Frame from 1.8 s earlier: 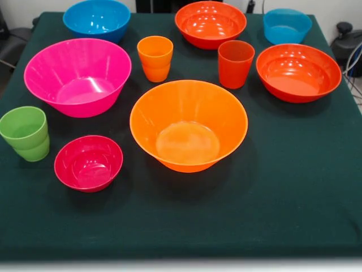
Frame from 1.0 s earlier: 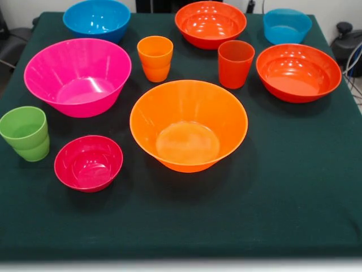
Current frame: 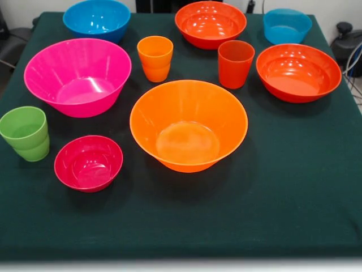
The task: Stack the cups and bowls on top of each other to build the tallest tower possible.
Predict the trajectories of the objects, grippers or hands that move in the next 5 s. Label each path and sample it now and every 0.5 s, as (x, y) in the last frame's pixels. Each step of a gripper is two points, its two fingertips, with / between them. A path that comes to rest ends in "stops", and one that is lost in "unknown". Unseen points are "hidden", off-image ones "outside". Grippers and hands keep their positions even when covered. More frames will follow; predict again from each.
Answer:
robot gripper: outside outside (272, 21)/(306, 23) (273, 38)/(307, 40) (272, 47)/(305, 48) (272, 48)/(305, 49) (271, 48)/(304, 49) (266, 48)/(297, 50) (259, 48)/(289, 50) (249, 46)/(279, 48) (242, 54)/(270, 57)

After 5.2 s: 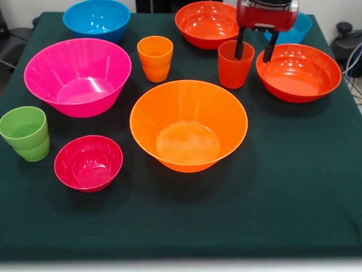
red plastic cup: (235, 63) (235, 63) (235, 63) (235, 63) (235, 63) (235, 63) (234, 61) (224, 54) (226, 52) (233, 45) (236, 44)
robot gripper: (238, 58)/(266, 62) (236, 55)/(263, 58) (235, 50)/(261, 54) (233, 51)/(258, 56) (231, 53)/(256, 58) (231, 54)/(255, 59) (230, 52)/(253, 57) (236, 53)/(243, 55) (238, 49)/(246, 52) (245, 41)/(253, 45) (251, 39)/(259, 44)

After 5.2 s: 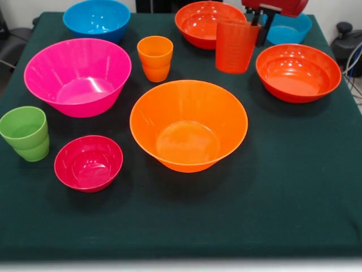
red plastic cup: (236, 46) (234, 48) (239, 60) (217, 75) (212, 84) (210, 89) (209, 93) (204, 96) (200, 102) (198, 110) (198, 113)
robot gripper: (251, 41)/(260, 45) (250, 42)/(259, 47) (257, 54)/(267, 60) (234, 70)/(244, 76) (228, 79)/(238, 85) (225, 87)/(234, 92) (223, 91)/(232, 96) (218, 95)/(227, 99) (214, 101)/(223, 105) (213, 108)/(222, 113) (213, 112)/(222, 116)

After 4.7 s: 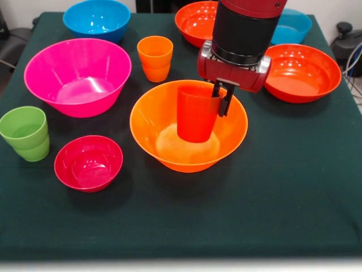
red plastic cup: (198, 113) (199, 113) (198, 114) (197, 119) (197, 120) (194, 120) (193, 120) (193, 120) (193, 121) (193, 122) (190, 122)
robot gripper: (213, 112)/(222, 116) (213, 112)/(222, 116) (213, 113)/(222, 118) (212, 117)/(220, 121) (212, 118)/(220, 122) (209, 119)/(218, 123) (208, 119)/(216, 123) (208, 119)/(216, 124) (208, 120)/(217, 124) (208, 121)/(216, 125) (204, 121)/(213, 125)

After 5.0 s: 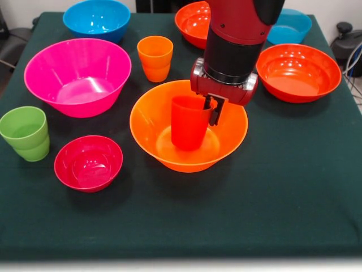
red plastic cup: (190, 122) (191, 123) (191, 123) (191, 123) (191, 123) (191, 124) (186, 127) stops
robot gripper: (204, 121)/(213, 125) (204, 122)/(213, 126) (204, 122)/(213, 126) (204, 122)/(213, 126) (204, 122)/(213, 126) (195, 120)/(223, 129) (195, 120)/(223, 129) (196, 120)/(225, 129) (200, 117)/(231, 126) (203, 114)/(235, 123) (202, 113)/(234, 122)

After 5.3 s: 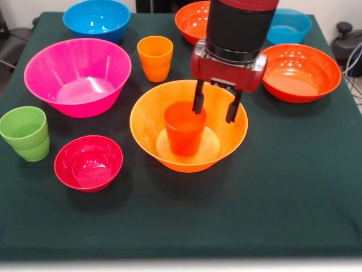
robot gripper: (197, 113)/(230, 122) (172, 112)/(204, 121) (148, 112)/(180, 122) (132, 115)/(164, 125) (125, 119)/(157, 129) (132, 122)/(163, 130) (142, 106)/(174, 114) (136, 90)/(167, 97) (121, 77)/(151, 85) (107, 72)/(137, 79) (109, 72)/(139, 79)

